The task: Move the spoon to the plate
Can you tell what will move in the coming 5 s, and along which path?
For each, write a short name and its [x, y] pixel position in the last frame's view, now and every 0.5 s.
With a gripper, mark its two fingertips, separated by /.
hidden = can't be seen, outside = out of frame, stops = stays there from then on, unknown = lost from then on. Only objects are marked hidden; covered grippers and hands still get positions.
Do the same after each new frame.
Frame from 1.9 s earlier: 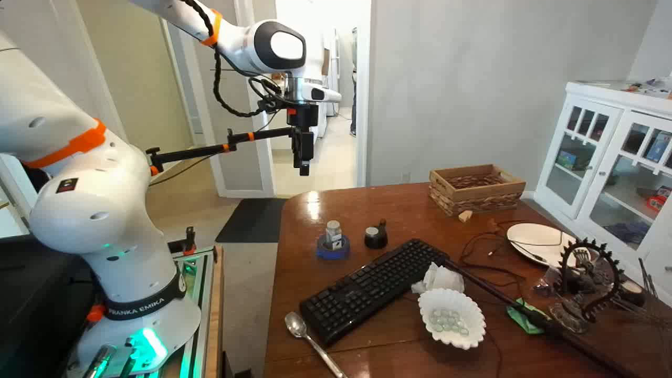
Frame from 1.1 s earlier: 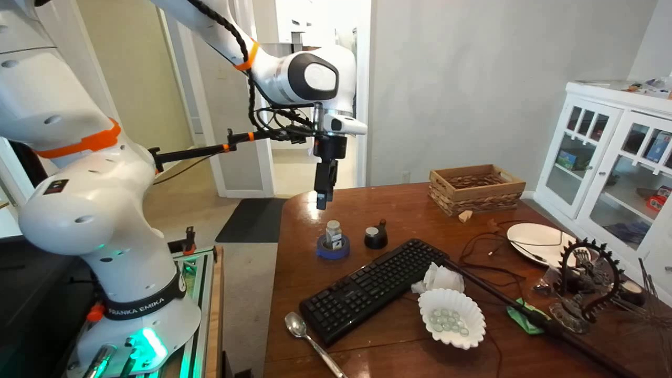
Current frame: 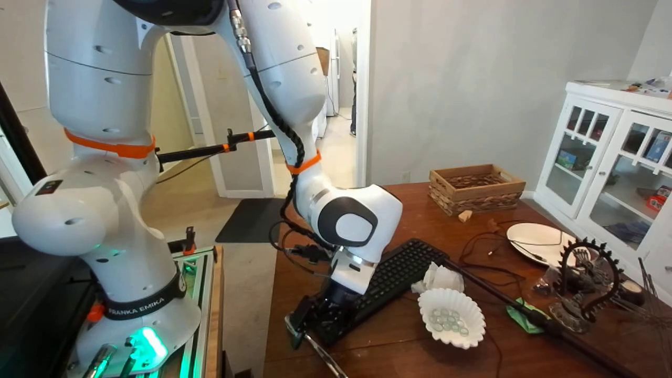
gripper: [296, 347]/[328, 343] [306, 339]/[336, 332] [319, 329]/[347, 319] [304, 346]/[335, 339] [299, 363]/[330, 358] [303, 362]/[332, 357] [303, 363]/[334, 359] [322, 364]/[353, 354] [329, 370]/[361, 351] [329, 371]/[359, 349] [340, 365]/[365, 342]

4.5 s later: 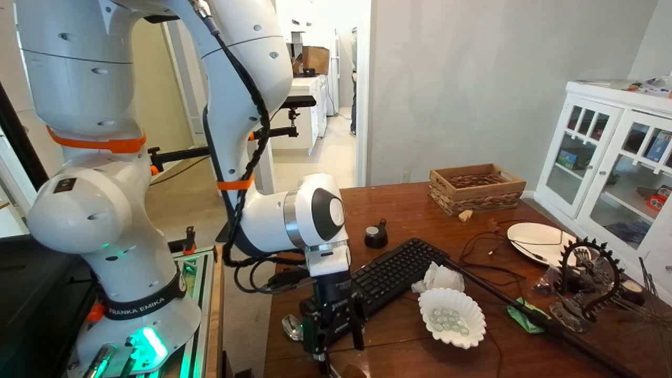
metal spoon: [310, 348] [310, 348] [310, 348] [310, 348] [310, 348] [310, 348] [310, 348] [310, 349] [304, 356] [304, 363] [317, 365]
gripper: [329, 371]/[359, 348] [341, 364]/[365, 341] [350, 351]/[367, 329] [338, 358]/[361, 336] [324, 358]/[351, 333] [322, 358]/[351, 331] [308, 377]/[338, 350] outside/[338, 361] outside/[331, 377] outside outside

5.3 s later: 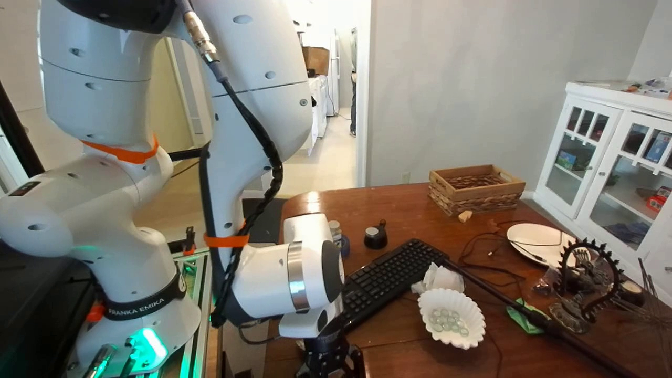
gripper: outside outside outside outside/[360, 364] outside/[364, 370] outside outside outside outside outside outside

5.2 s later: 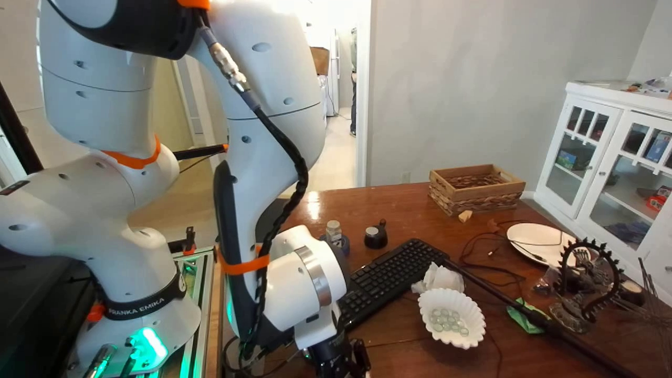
gripper: outside outside outside outside outside outside outside/[380, 363] outside outside outside outside

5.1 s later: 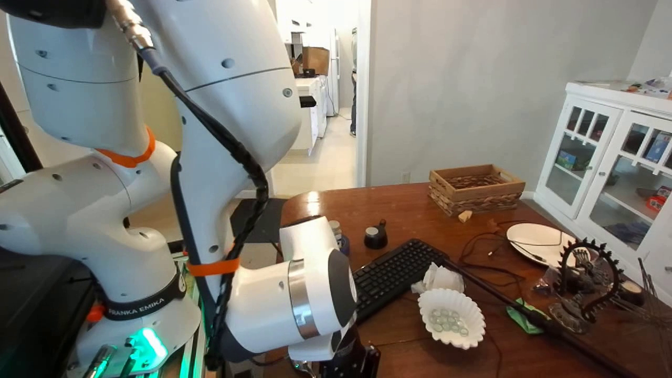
metal spoon: [314, 373] hidden hidden hidden hidden hidden hidden hidden [359, 356] [383, 317] [388, 305]
gripper: outside outside outside outside outside outside outside outside outside/[389, 377] [412, 346]/[418, 339] [422, 333]/[428, 326]

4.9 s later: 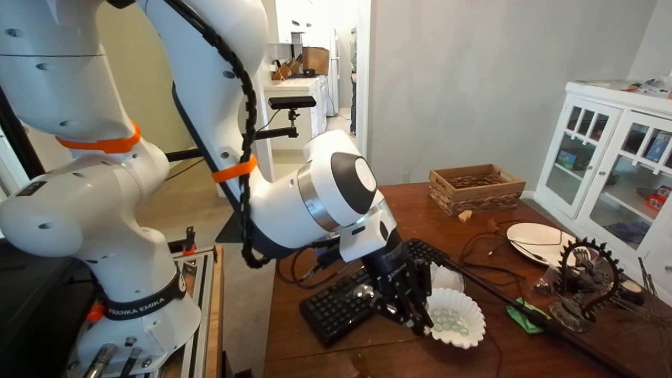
metal spoon: [387, 306] [393, 305] [435, 291] [469, 293] [482, 301] [482, 307] [479, 312] [477, 321] [475, 323] stops
gripper: [422, 332]/[428, 325] [427, 331]/[433, 324] [480, 295]/[485, 287] [524, 307]/[529, 299] [531, 311]/[536, 303] [527, 321]/[533, 314] [524, 334]/[530, 327] [516, 341]/[522, 335] [511, 348]/[518, 342] [506, 348]/[512, 343] [504, 348]/[511, 343]

